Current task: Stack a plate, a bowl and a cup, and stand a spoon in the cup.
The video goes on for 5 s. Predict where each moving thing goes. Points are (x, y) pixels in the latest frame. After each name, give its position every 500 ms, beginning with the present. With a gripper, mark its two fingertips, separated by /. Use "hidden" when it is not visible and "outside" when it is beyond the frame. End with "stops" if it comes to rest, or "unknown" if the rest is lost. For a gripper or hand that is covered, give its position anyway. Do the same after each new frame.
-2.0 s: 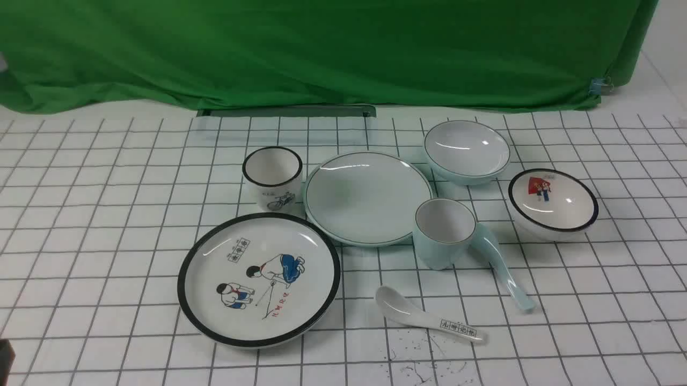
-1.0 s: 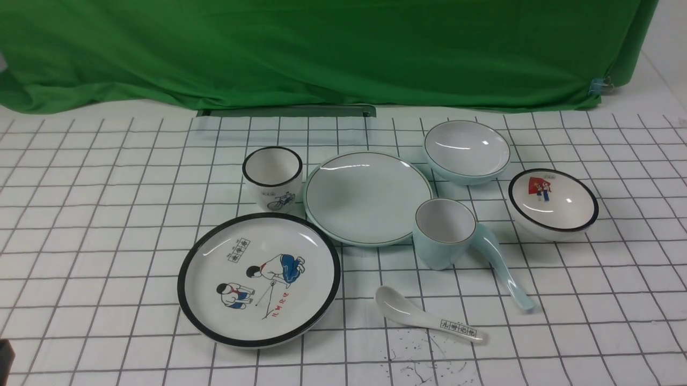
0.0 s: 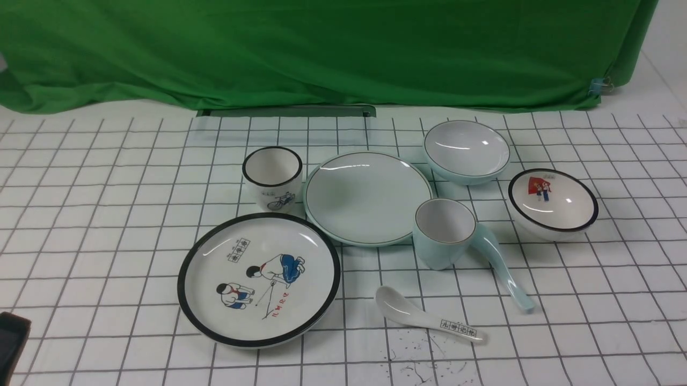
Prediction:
light blue bowl: (467, 152) (467, 152) (467, 152) (467, 152) (467, 152) (467, 152) (465, 152) (450, 148) (402, 142) (380, 161) (367, 182)
robot's left gripper: (13, 327)/(13, 326) outside (31, 233)/(34, 233) (191, 182)/(193, 183) (258, 109)/(259, 110) (263, 109)/(265, 110) (266, 99)/(268, 100) (265, 100)/(267, 101) stops
robot's right gripper: outside outside outside (618, 119)/(619, 119) (540, 101)/(554, 96) (501, 125)/(531, 119) (488, 157)/(512, 153) (493, 136)/(498, 136) (443, 107)/(447, 106) (378, 169)/(382, 167) (392, 167)/(397, 166)

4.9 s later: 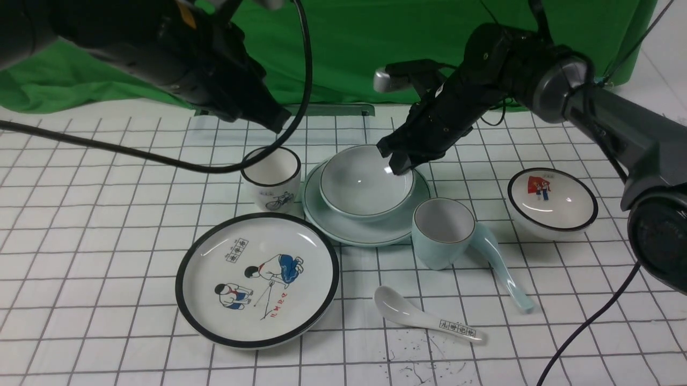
light blue cup: (443, 234) (443, 234) (443, 234) (443, 234) (443, 234) (433, 223) (407, 197) (382, 171) (370, 166) (370, 174) (370, 174)
robot's right gripper: (393, 168)/(397, 167) (390, 167)/(414, 161) (461, 100)/(490, 87) (461, 206)/(488, 191) (444, 225)/(464, 211) (459, 171)/(464, 167) (391, 120)/(397, 116) (385, 158)/(390, 155) (382, 162)/(387, 159) (374, 162)/(395, 150) (449, 81)/(476, 66)

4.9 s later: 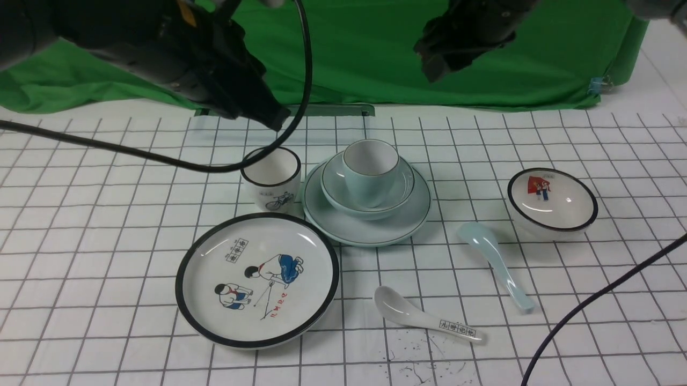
light blue spoon: (497, 264) (497, 264) (497, 264) (490, 223) (464, 123) (440, 133) (438, 133) (435, 144) (433, 156) stops
robot's left gripper: (260, 97)/(262, 98) (260, 100)/(261, 101) (262, 104)/(263, 105) (262, 104)/(263, 105) (263, 99)/(264, 100) (279, 97)/(280, 97) (301, 94)/(308, 93) (285, 110)/(302, 110) (281, 112)/(282, 112) (279, 105)/(279, 105) (277, 105)/(277, 105)
robot's right gripper: (430, 74)/(457, 60) (502, 233)/(532, 211) (496, 307)/(525, 286) (503, 274)/(514, 267) (481, 160)/(492, 151) (465, 168)/(474, 156) (462, 157)/(471, 146) (443, 166)/(452, 157) (461, 195)/(470, 186) (470, 216)/(479, 206) (459, 197)/(468, 187)

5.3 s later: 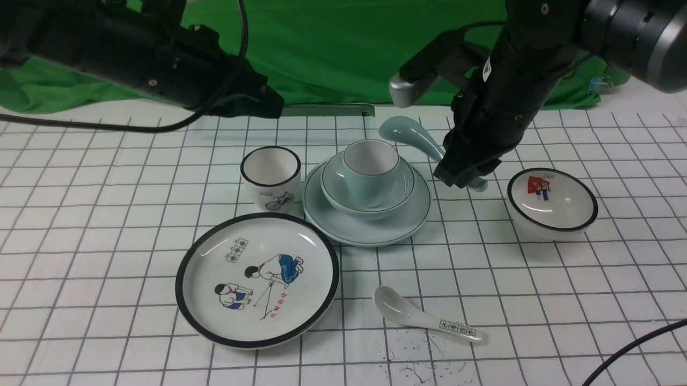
light blue spoon: (433, 149) (433, 161) (430, 147) (430, 142) (425, 156) (415, 164) (406, 167) (407, 168) (408, 169) (404, 160) (405, 160)
robot's right gripper: (455, 179)/(464, 169) (455, 190)/(463, 180) (453, 176)/(461, 165) (453, 171)/(461, 161) (447, 190)/(455, 180) (435, 188)/(443, 178) (428, 194)/(435, 184) (428, 194)/(436, 185) (429, 195)/(436, 185) (428, 203)/(435, 193) (425, 176)/(434, 166)

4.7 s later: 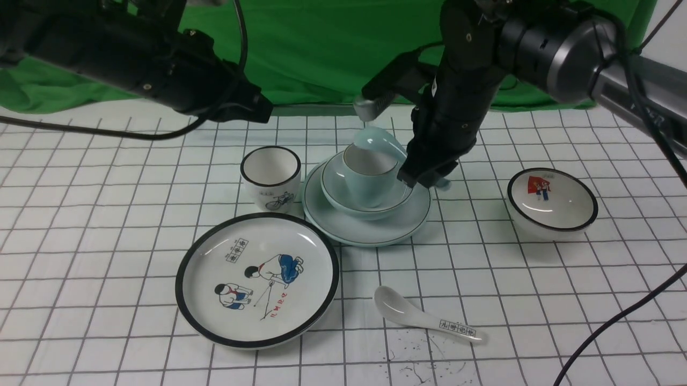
robot's left gripper: (266, 111)/(266, 111) (265, 111)/(265, 111) (265, 111)/(265, 111) (263, 110)/(263, 110) (132, 5)/(132, 5) outside outside stops
robot's right gripper: (422, 180)/(430, 171) (426, 178)/(435, 167) (404, 138)/(415, 127) (398, 85)/(417, 70) outside (577, 5)/(578, 4) outside outside outside outside outside

